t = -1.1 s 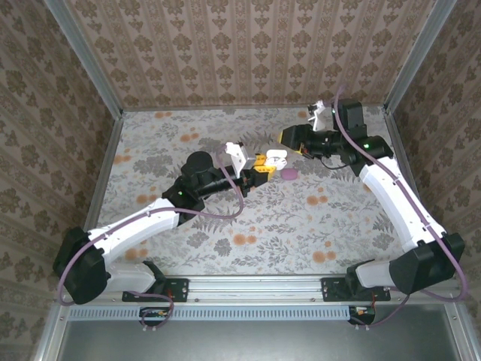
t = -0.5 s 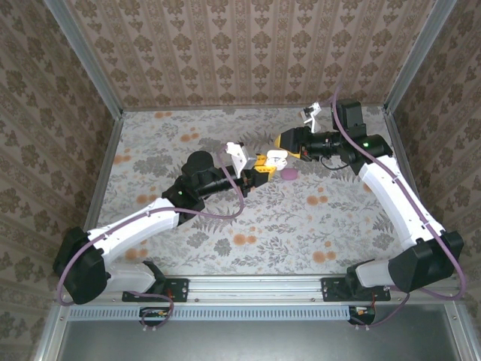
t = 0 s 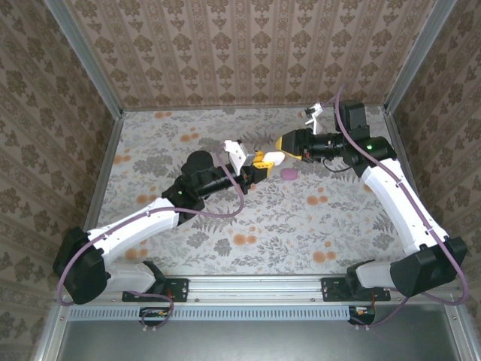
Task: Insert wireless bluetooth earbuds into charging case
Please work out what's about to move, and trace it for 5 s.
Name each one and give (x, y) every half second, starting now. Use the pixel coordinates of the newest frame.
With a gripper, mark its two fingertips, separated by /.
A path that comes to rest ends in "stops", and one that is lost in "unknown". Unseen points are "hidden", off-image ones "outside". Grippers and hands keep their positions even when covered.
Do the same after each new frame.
white earbud charging case: (274, 159) (270, 158) (269, 176) (266, 191) (262, 199) stops
robot's left gripper: (270, 157)/(272, 162) (266, 157)/(269, 161) (265, 174)/(269, 176) (265, 194)/(268, 194) (261, 199)/(265, 199) (257, 199)/(263, 199) (245, 202)/(257, 200) (183, 173)/(208, 169) (147, 177)/(175, 174) (141, 177)/(168, 175) (145, 174)/(170, 173)
robot's right gripper: (277, 146)/(283, 150) (289, 146)/(299, 149) (307, 147)/(318, 152) (310, 148)/(321, 155) (310, 151)/(321, 158) (310, 151)/(321, 158) (313, 150)/(324, 157) (335, 172)/(355, 177) (322, 171)/(342, 170) (320, 169)/(346, 168) (321, 169)/(347, 168)

